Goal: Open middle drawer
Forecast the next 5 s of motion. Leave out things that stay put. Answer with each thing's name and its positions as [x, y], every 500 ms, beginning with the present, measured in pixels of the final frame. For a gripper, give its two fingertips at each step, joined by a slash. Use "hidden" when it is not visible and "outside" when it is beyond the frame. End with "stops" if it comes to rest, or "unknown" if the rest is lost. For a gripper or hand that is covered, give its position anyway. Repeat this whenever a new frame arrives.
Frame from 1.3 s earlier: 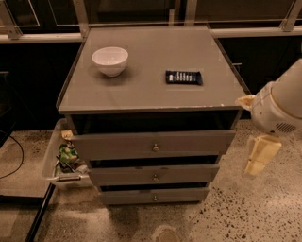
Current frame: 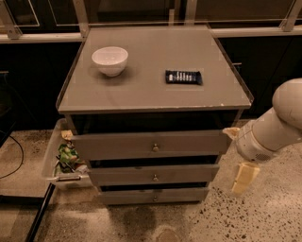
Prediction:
robot gripper: [223, 130]/[235, 194] [219, 139]/[228, 199] [215, 148]/[222, 204] [211, 153]/[218, 208] [207, 158]/[214, 212] [200, 162]/[209, 215] [193, 163]/[203, 215] [189, 162]/[198, 212] [187, 159]/[195, 207] [185, 156]/[191, 201] [185, 155]/[190, 199]

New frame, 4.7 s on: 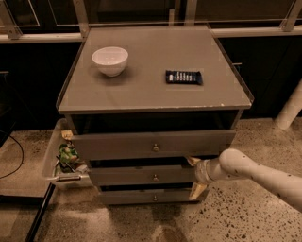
grey drawer with metal knob: [153, 158] [153, 158] [153, 158] [153, 159] [153, 161] [153, 163] [153, 164] [153, 166] [154, 171] [154, 177] [154, 179]
robot gripper: [184, 156]/[190, 199] [186, 155]/[190, 199] [186, 155]/[188, 195] [186, 158]/[185, 188] [184, 164]/[183, 179] [184, 166]/[183, 181] [184, 168]/[185, 184] [185, 170]/[187, 188] [189, 176]/[191, 192] [195, 185]/[197, 196] [197, 187]/[199, 201]

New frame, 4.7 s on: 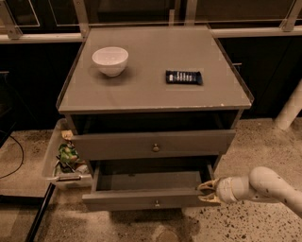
grey drawer with metal knob: [154, 179] [154, 178] [154, 178] [154, 174] [154, 173] [154, 173] [154, 173] [154, 174] [154, 178] [154, 181] [154, 182]
robot gripper: [197, 188]/[199, 198] [197, 187]/[200, 203] [196, 186]/[201, 207] [199, 174]/[208, 217] [196, 169]/[207, 217] [192, 169]/[204, 216] [191, 171]/[201, 217] [191, 176]/[196, 209] [190, 183]/[191, 199] [193, 187]/[194, 203] [197, 189]/[200, 213]

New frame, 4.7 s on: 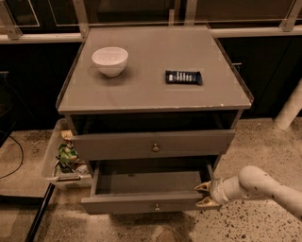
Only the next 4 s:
grey drawer with metal knob: [154, 182] [154, 182] [154, 183] [154, 188] [154, 193] stops
robot gripper: [194, 189]/[195, 205] [199, 190]/[202, 217] [203, 191]/[209, 230] [205, 198]/[209, 224] [208, 205]/[209, 218] [208, 205]/[215, 230] [208, 205]/[221, 240] [209, 192]/[226, 240] [211, 178]/[228, 237]

